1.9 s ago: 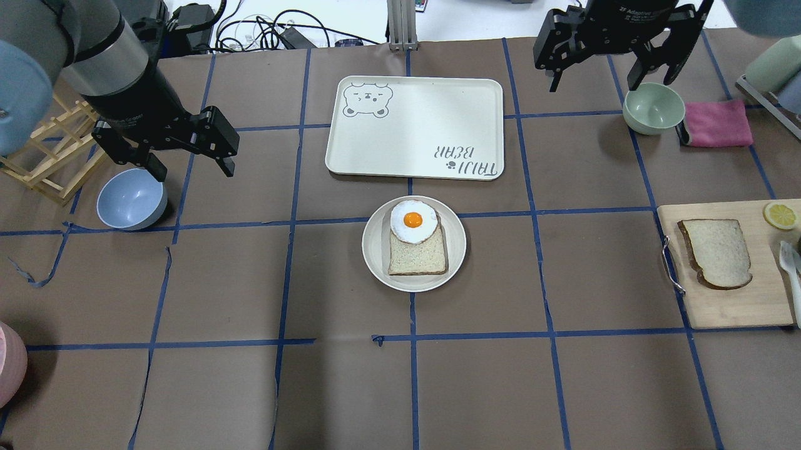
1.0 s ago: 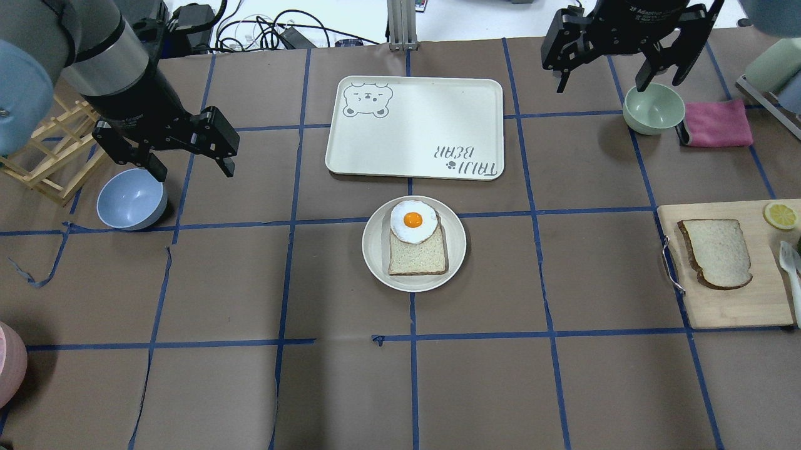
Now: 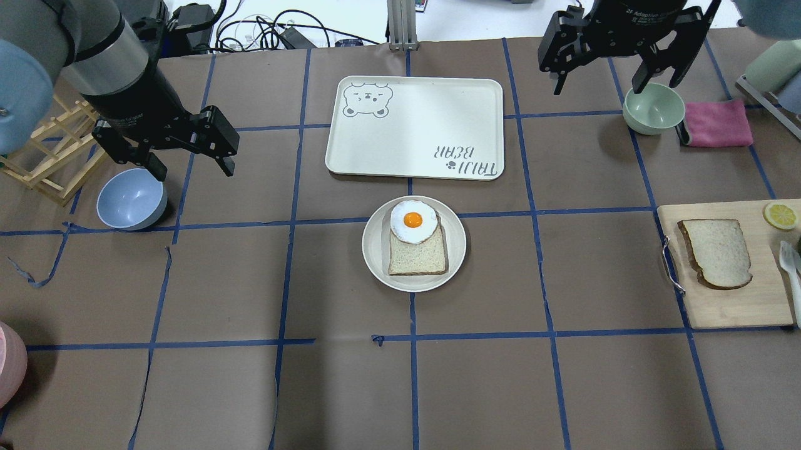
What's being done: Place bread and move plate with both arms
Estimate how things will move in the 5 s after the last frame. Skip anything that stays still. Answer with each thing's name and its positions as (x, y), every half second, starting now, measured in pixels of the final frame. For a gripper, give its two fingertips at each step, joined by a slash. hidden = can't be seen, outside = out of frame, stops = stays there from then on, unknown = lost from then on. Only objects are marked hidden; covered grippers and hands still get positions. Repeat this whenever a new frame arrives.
robot's right gripper: (558, 88)/(632, 87) (559, 89)/(633, 88) (559, 98)/(632, 97) (560, 104)/(632, 104) (584, 123)/(656, 116) (663, 172)/(736, 166) (691, 228)/(752, 224) (680, 237)/(731, 232) (685, 244)/(718, 240) (685, 251)/(711, 248) (688, 253)/(709, 251)

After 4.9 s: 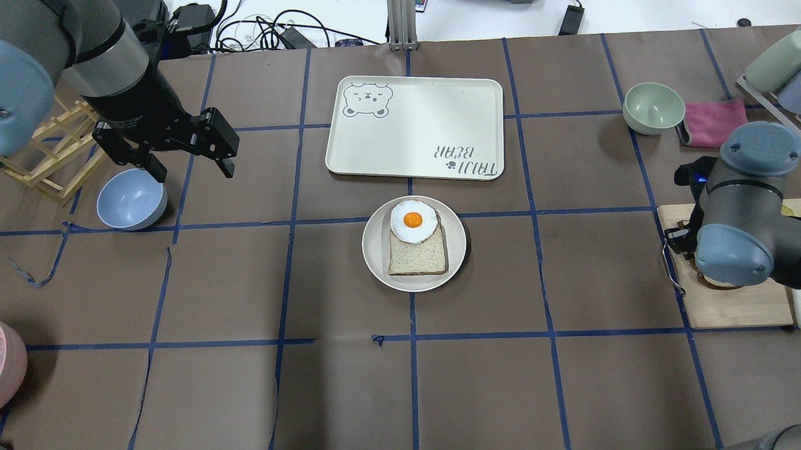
dark-crusted bread slice: (716, 252) (719, 252) (724, 251) (738, 243) (742, 224) (683, 193) hidden hidden hidden hidden hidden
robot's right gripper: (687, 253)/(710, 251) (695, 256)/(702, 255) (703, 254)/(706, 253) (720, 243)/(723, 243) (731, 222)/(734, 222) (663, 184)/(666, 184) (504, 193)/(506, 193) (412, 227)/(415, 227) (399, 235)/(401, 235) (401, 240)/(403, 240) (396, 234)/(402, 234)

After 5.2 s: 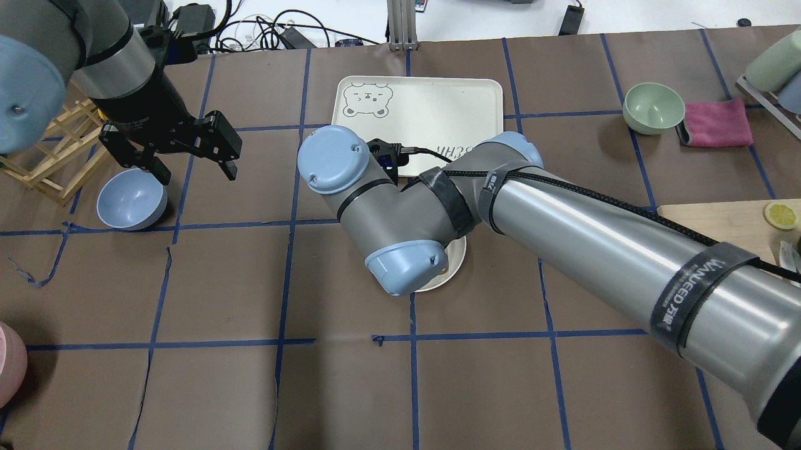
dark-crusted bread slice: hidden (416, 241) (416, 241) (416, 241) (416, 241) (416, 241) (416, 241) (418, 229) (420, 215) (413, 191) (415, 146)
round white plate: (414, 244) (414, 244) (414, 244) (414, 244) (414, 244) (414, 244) (414, 244) (416, 232) (417, 219) (411, 196) (411, 151)
square bread slice: (418, 245) (418, 245) (418, 245) (418, 245) (418, 245) (418, 245) (418, 245) (420, 233) (422, 220) (416, 197) (416, 152)
robot's left gripper: (170, 181)/(231, 176) (173, 184)/(234, 179) (198, 190)/(254, 185) (274, 212)/(323, 204) (322, 221)/(367, 215) (338, 232)/(377, 228) (357, 241)/(375, 239) (371, 239)/(376, 239) (370, 222)/(373, 221) (360, 195)/(362, 194) (359, 150)/(361, 149)
robot's right gripper: (392, 230)/(410, 230) (434, 188)/(486, 188) (511, 134)/(575, 132) (526, 102)/(591, 97) (534, 88)/(602, 80) (543, 86)/(612, 75) stops

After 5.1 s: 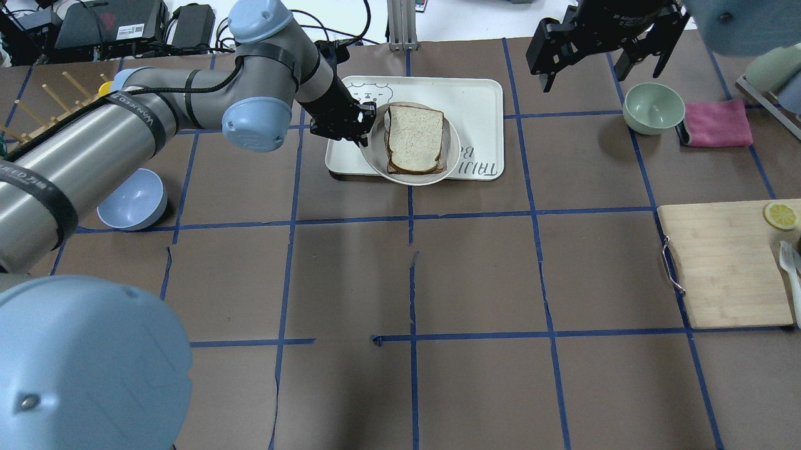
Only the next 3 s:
dark-crusted bread slice: (416, 139) (423, 115) stops
round white plate: (411, 144) (417, 120) (421, 120) stops
square bread slice: (416, 145) (422, 121) (425, 122) stops
robot's left gripper: (361, 142)/(363, 142) (370, 116)/(372, 115) (373, 111)/(378, 110) (337, 101)/(372, 90) (257, 99)/(305, 89) (190, 132)/(248, 123) (175, 172)/(238, 163)

